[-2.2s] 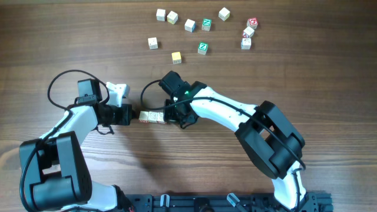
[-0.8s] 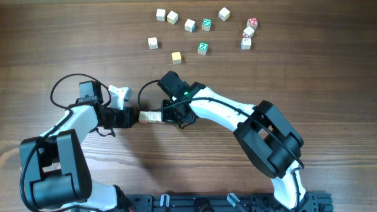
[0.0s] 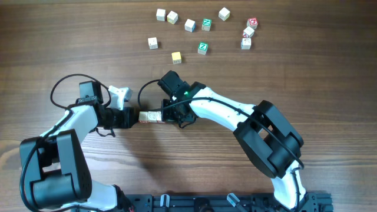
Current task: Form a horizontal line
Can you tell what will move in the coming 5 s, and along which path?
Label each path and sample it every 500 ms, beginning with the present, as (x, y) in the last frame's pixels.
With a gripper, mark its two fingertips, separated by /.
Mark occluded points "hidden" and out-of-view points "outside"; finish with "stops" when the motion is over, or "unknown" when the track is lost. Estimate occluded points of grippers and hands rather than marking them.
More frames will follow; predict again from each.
robot's left gripper: (139, 119)/(139, 119) (138, 119)/(138, 119) (134, 116)/(134, 116) (115, 97)/(115, 97) (106, 93)/(106, 93) (93, 93)/(122, 94) stops
robot's right gripper: (169, 119)/(169, 119) (171, 122)/(172, 122) (173, 122)/(173, 122) (195, 110)/(196, 110) (198, 88)/(199, 88) (178, 66)/(179, 66) (165, 74)/(165, 74) (158, 87)/(158, 87) (153, 97)/(153, 97) (151, 108)/(152, 108) (152, 109)/(152, 109)

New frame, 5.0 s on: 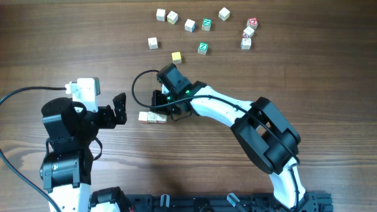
robot's right gripper: (152, 109)/(152, 109) (152, 109)/(152, 109) (151, 109)/(152, 109) (151, 109)/(151, 109) (151, 110)/(151, 110) (157, 102)/(157, 102) (162, 105)/(162, 105) (162, 108)/(162, 108) (162, 109)/(162, 109) stops

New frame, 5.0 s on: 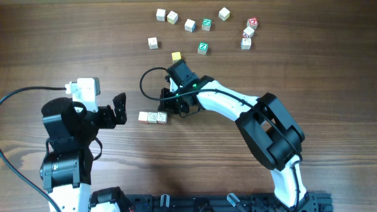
robot's right gripper: (160, 110)/(160, 110) (159, 110)/(159, 110) (169, 108)/(169, 108) (173, 112)/(173, 112) (172, 118)/(173, 118) (170, 116)/(170, 116) (171, 115)/(171, 115) (174, 113)/(174, 113) (170, 117)/(170, 117) (168, 118)/(168, 118) (173, 119)/(173, 119)

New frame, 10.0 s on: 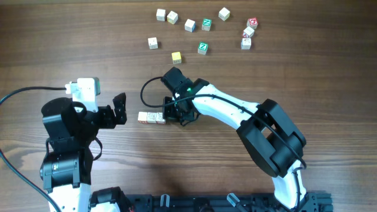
robot's right gripper: (169, 118)/(169, 118) (167, 117)/(167, 117) (173, 118)/(173, 119) (214, 91)/(214, 91) (304, 90)/(304, 90) (315, 106)/(353, 128) (323, 109)/(361, 132) (331, 115)/(355, 140) (314, 103)/(339, 116) (300, 99)/(325, 106) (286, 105)/(315, 110)

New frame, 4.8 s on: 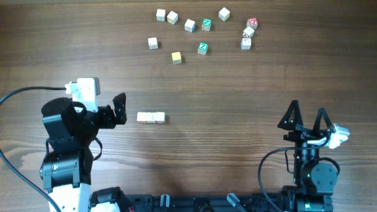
robot's left gripper: (92, 94)/(124, 95) (92, 94)/(124, 95) (92, 94)/(124, 95) (94, 100)/(126, 102) (110, 147)/(139, 148) (107, 140)/(137, 141) (98, 106)/(132, 111) (103, 111)/(134, 113) stops
robot's right gripper: (294, 101)/(320, 108) (279, 107)/(311, 108) (278, 107)/(310, 108) (278, 107)/(310, 108) (278, 107)/(310, 108) (278, 107)/(310, 108) (278, 107)/(310, 108) (278, 107)/(310, 108) (278, 107)/(310, 108) (278, 107)/(310, 108) (273, 108)/(305, 107)

